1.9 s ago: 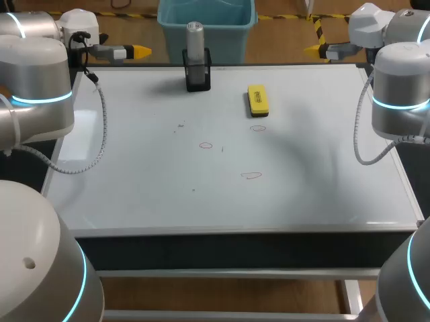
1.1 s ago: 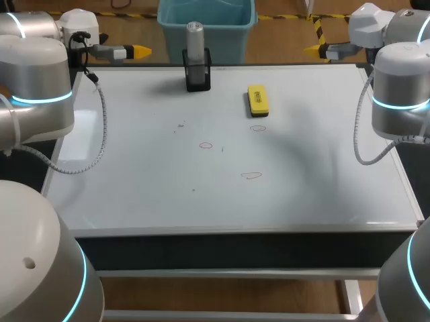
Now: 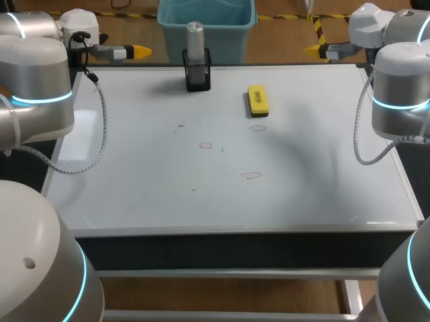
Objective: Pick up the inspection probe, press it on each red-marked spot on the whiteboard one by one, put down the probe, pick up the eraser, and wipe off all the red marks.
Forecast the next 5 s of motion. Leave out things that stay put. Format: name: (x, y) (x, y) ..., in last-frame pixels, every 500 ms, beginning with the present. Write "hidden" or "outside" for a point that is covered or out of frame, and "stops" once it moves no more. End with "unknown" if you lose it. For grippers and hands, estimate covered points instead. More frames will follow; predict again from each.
robot's left gripper: (126, 43) (126, 43) (132, 43) (141, 31) (159, 29) (174, 31) (183, 33) (194, 34) (201, 36) stops

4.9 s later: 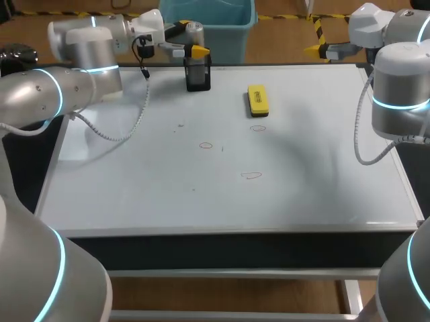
gray cylindrical inspection probe: (196, 53) (196, 48) (195, 39) (194, 25) (190, 13) (178, 22) (167, 35) (158, 52) (155, 60) stops
robot's left gripper: (201, 35) (203, 35) (202, 27) (200, 10) outside outside (174, 22) (164, 39) (162, 45) stops
robot's right gripper: (326, 36) (326, 36) (326, 36) (326, 36) (326, 36) (326, 36) (326, 36) (326, 36) (326, 36) (326, 36) (300, 42)

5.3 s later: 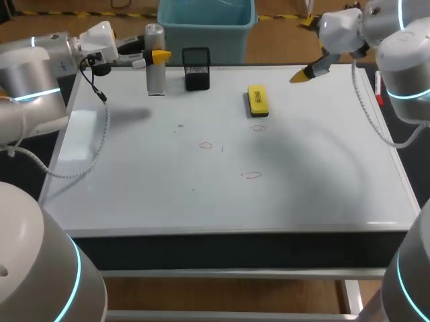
robot's right gripper: (296, 55) (297, 62) (291, 59) (263, 61) (264, 73) (262, 87) (262, 92) (261, 100) stops

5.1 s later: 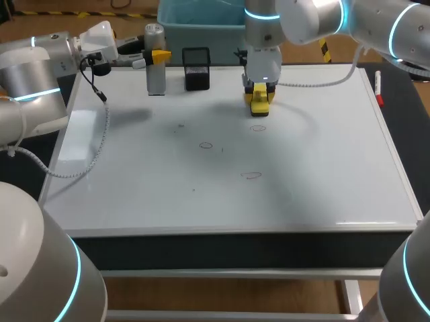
gray cylindrical inspection probe: (155, 60) (155, 60) (155, 60) (155, 60) (155, 60) (166, 61) (188, 69) (210, 86) (212, 100) (212, 107) (211, 112)
yellow whiteboard eraser: (259, 100) (270, 86) (298, 75) (322, 76) (331, 80) (334, 81) stops
robot's left gripper: (162, 44) (162, 44) (162, 44) (162, 44) (162, 44) (167, 45) (197, 51) (219, 70) (220, 86) (220, 93) (220, 97)
robot's right gripper: (260, 100) (265, 87) (301, 73) (328, 81) (335, 83) stops

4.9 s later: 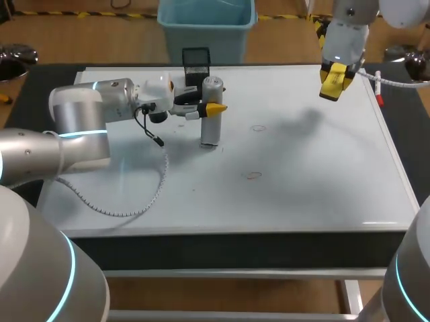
gray cylindrical inspection probe: (212, 111) (211, 114) (210, 115) (209, 112) (196, 102) (165, 90) (145, 79) (139, 72) stops
yellow whiteboard eraser: (334, 81) (334, 81) (334, 81) (334, 81) (334, 81) (334, 81) (334, 81) (334, 81) (327, 84) (289, 102) (249, 129)
robot's left gripper: (220, 97) (218, 101) (219, 102) (219, 98) (206, 89) (169, 76) (149, 64) (144, 55) stops
robot's right gripper: (335, 83) (335, 83) (335, 83) (335, 83) (335, 83) (335, 83) (335, 83) (335, 83) (331, 82) (289, 103) (248, 132)

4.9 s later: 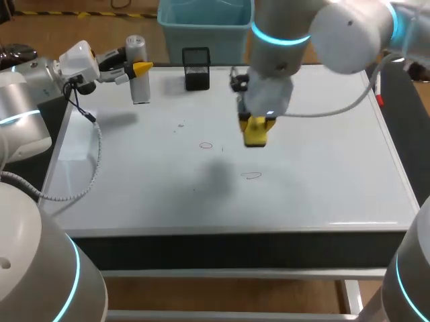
yellow whiteboard eraser: (256, 127) (226, 135) (206, 141) (202, 142) (204, 146) (209, 145) (221, 138) (239, 124) (267, 103) (305, 87) (335, 85)
robot's right gripper: (255, 128) (224, 135) (206, 142) (202, 141) (204, 146) (210, 147) (222, 141) (237, 122) (266, 100) (305, 88) (335, 88)

